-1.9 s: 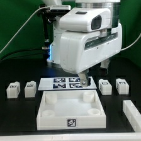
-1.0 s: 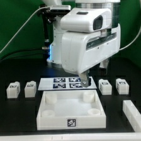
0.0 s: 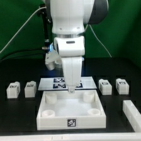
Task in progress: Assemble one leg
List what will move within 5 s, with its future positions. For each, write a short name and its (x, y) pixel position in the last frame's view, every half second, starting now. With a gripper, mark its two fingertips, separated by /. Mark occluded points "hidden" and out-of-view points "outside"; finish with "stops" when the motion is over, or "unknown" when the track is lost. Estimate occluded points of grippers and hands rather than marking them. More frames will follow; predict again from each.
white square tabletop: (71, 110) (71, 110) (70, 112) (69, 112) (71, 113) (85, 118) (99, 121) stops
gripper: (71, 91)/(69, 82) (74, 101)/(73, 91) (73, 99)/(73, 93) (72, 96)/(72, 95) (72, 96)/(72, 95) (85, 100)/(85, 99) (95, 104)/(95, 103) (97, 104)/(96, 103) (97, 108)/(95, 99) (97, 110)/(94, 98) (97, 110)/(94, 98)

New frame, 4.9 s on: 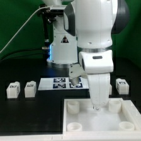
white table leg with tags: (122, 86) (122, 86) (122, 86) (122, 86) (122, 86) (122, 86) (122, 86) (122, 86) (124, 86) (124, 86) (124, 76)
gripper: (97, 110)/(94, 98) (105, 94)/(109, 85) (108, 89)/(122, 82) (120, 84)/(140, 81) (118, 83)/(139, 80) (119, 81)/(139, 80) (117, 84)/(137, 83) (117, 88)/(136, 87) (122, 88)/(131, 87) (122, 88)/(130, 87) (122, 76)/(131, 75)

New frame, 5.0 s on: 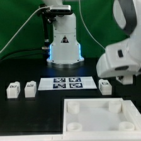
white table leg with tags: (124, 76) (122, 69) (121, 62) (118, 59) (123, 81) (127, 98) (129, 108) (129, 111) (129, 112) stops
gripper: (122, 76)/(131, 75) (123, 68)/(133, 66) (117, 50)/(129, 48) (111, 47)/(124, 46) (115, 68)/(128, 67) (118, 91)/(131, 89) (123, 96)/(135, 94) (122, 101)/(134, 99) (118, 103)/(137, 99) (113, 104)/(140, 99) (113, 104)/(140, 99)

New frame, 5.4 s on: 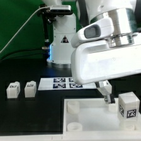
white table leg with tags: (128, 113) (129, 113) (130, 113) (129, 113) (129, 113) (128, 113) (125, 110) (126, 110) (127, 110) (128, 110) (129, 110)
gripper: (114, 102)/outside (120, 103)/outside (113, 107)/outside (107, 110)/(137, 103) (114, 109)/(140, 103) (120, 106)/(135, 106) (122, 103)/(133, 106) (131, 102)/(137, 107) (115, 102)/(140, 107) (114, 103)/outside (122, 102)/outside

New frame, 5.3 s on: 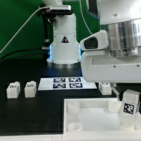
white table leg with tags: (130, 110) (129, 111) (128, 112) (128, 112) (128, 112) (128, 112) (127, 112) (129, 112) stops
gripper: (126, 101)/(140, 102) (127, 103)/(134, 106) (124, 101)/(139, 108) (117, 102)/outside (113, 106)/outside (120, 106)/(136, 104) (120, 104)/(133, 107) (129, 103)/(135, 107) (121, 100)/(140, 108) (115, 103)/outside (116, 107)/outside

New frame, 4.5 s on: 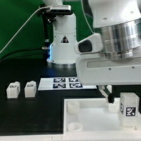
gripper: (115, 103)/outside (116, 107)/outside (123, 105)/(137, 105) (128, 105)/(138, 109) (131, 105)/(138, 109) (120, 104)/outside (115, 107)/outside (121, 107)/outside (120, 106)/(134, 109) (122, 105)/(128, 110) (120, 103)/(140, 111)

